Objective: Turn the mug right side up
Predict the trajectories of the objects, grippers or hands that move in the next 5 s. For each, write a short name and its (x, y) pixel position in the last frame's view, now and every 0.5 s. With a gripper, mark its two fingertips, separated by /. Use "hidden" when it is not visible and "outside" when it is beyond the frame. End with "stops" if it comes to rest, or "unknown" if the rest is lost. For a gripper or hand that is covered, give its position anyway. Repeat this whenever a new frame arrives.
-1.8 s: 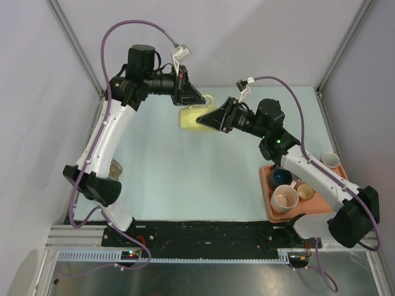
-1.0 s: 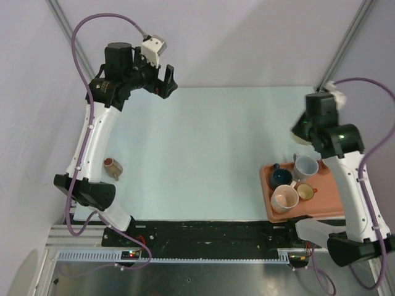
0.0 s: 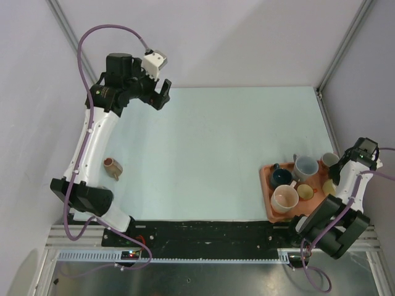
brown striped mug: (113, 168) (113, 168) (113, 168) (113, 168) (113, 168) (113, 168) (113, 168) (113, 168) (116, 164) (136, 145) (164, 122)
robot's left gripper: (150, 84)/(169, 98) (148, 85)/(167, 100) (142, 105)/(155, 123) (118, 157)/(115, 176) (120, 147)/(119, 167) (97, 148)/(116, 155) (99, 161)/(120, 164) (104, 166)/(120, 168) (108, 165)/(120, 166) (136, 145)/(146, 147) (160, 119)/(170, 122)
robot's right gripper: (331, 178)/(332, 180) (327, 172)/(332, 179) (329, 140)/(348, 158) (261, 133)/(285, 134) (236, 147)/(257, 143) (229, 148)/(249, 144) (214, 155)/(235, 148) (210, 159)/(231, 150) (208, 161)/(229, 150) (190, 155)/(210, 148) (178, 142)/(192, 140)

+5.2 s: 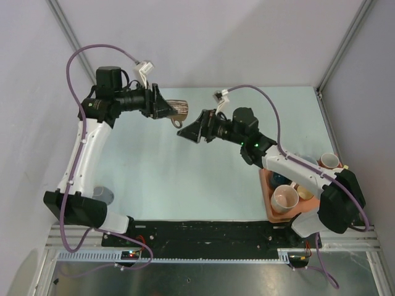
brown striped mug: (177, 111) (186, 109) (201, 116) (263, 131) (324, 188) (323, 194) (322, 191) (321, 192) (321, 192) hidden hidden
robot's left gripper: (170, 108)/(177, 111) (181, 106)/(186, 112) (190, 111)/(193, 118) (150, 102)/(170, 112) (143, 113)/(163, 124) stops
robot's right gripper: (178, 132)/(188, 129) (190, 115)/(193, 116) (192, 109)/(192, 109) (270, 121)/(271, 121) (322, 181)/(322, 182) (323, 187)/(323, 188) (318, 182)/(318, 183) (307, 176)/(307, 176) (326, 187)/(326, 187) (340, 197)/(340, 198) (349, 198)/(349, 199)

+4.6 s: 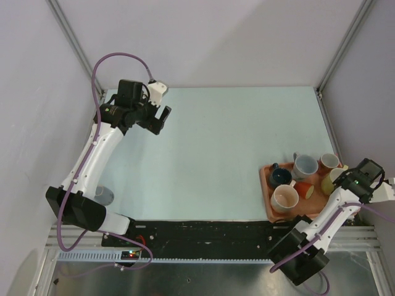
yellow mug: (335, 181) (335, 180) (337, 178) (340, 176) (339, 177) (338, 178) (338, 178) (334, 181) (327, 185) (324, 187) (322, 187)
small orange cup: (304, 190) (304, 190) (304, 190) (304, 190) (304, 190) (304, 190) (304, 190) (303, 190) (300, 189) (298, 188) (296, 187)
robot's right gripper: (342, 198)/(342, 199) (350, 196)/(350, 197) (348, 191)/(349, 196) (357, 178)/(360, 187) (346, 155)/(361, 172) (341, 152)/(358, 166) (339, 154)/(352, 166) (339, 162)/(349, 171) (333, 172)/(346, 186) (331, 173)/(341, 185) (329, 177)/(331, 180)

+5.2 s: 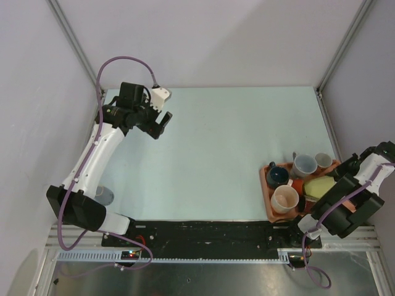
yellow mug: (322, 187) (330, 190) (340, 191) (345, 183) (345, 176) hidden (344, 175) stops
small orange cup: (296, 187) (296, 186) (296, 186) (296, 186) (296, 186) (296, 186) (296, 186) (296, 186) (297, 186) (301, 189) (307, 191)
robot's left gripper: (145, 118)/(163, 131) (145, 118)/(163, 131) (145, 117)/(162, 131) (145, 118)/(162, 132) (144, 118)/(161, 132) (144, 118)/(161, 132) (144, 122)/(161, 136) (144, 124)/(161, 138) stops
robot's right gripper: (329, 177)/(329, 177) (335, 179)/(335, 179) (342, 178)/(342, 178) (340, 170)/(340, 170) (339, 164)/(340, 165) (334, 155)/(350, 165) (316, 156)/(334, 169) (292, 179)/(302, 190) (294, 176)/(303, 189) (296, 181)/(297, 183) (302, 183)/(302, 183)

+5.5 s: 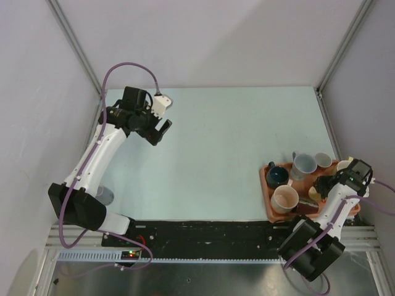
small orange cup: (316, 193) (317, 191) (312, 183) (313, 183) (313, 183) (313, 183) (312, 183) (313, 183) (313, 183) (314, 183) hidden
robot's right gripper: (315, 185)/(315, 185) (312, 179)/(313, 186) (314, 173)/(317, 183) (302, 174)/(314, 189) (311, 168)/(324, 190) (316, 185)/(317, 206) (319, 190)/(318, 214) (304, 190)/(307, 213) (307, 187)/(314, 209) (270, 168)/(287, 173) (251, 186)/(267, 184)

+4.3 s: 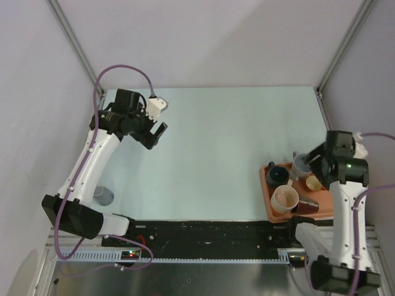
yellow mug: hidden (344, 173) (338, 170) (328, 165) (317, 160) (280, 140) (269, 137) stops
brown striped mug: (307, 206) (307, 206) (300, 202) (289, 196) (277, 189) (245, 171) (235, 165) (235, 165) (235, 165) (240, 166) (244, 166)
salmon tray: (308, 192) (308, 192) (302, 188) (293, 182) (283, 177) (251, 159) (240, 155) stops
large cream mug: (285, 198) (285, 198) (278, 194) (268, 189) (257, 183) (226, 166) (214, 162) stops
dark blue mug: (277, 176) (277, 176) (271, 173) (262, 168) (252, 163) (221, 146) (210, 142) stops
pale blue-grey mug: (302, 165) (303, 165) (297, 162) (287, 157) (277, 151) (243, 134) (233, 131) stops
terracotta mug with white interior: hidden (322, 162) (316, 159) (306, 154) (296, 149) (261, 131) (249, 129) stops
robot's right gripper: (306, 163)/(320, 179) (254, 182)/(268, 180) (252, 191)/(270, 189) (261, 193)/(268, 192) (243, 177)/(244, 177) (209, 160)/(209, 160) (185, 154)/(194, 151) (195, 133)/(211, 131) (231, 159)/(248, 160) (226, 160)/(242, 160) (233, 159)/(243, 159)

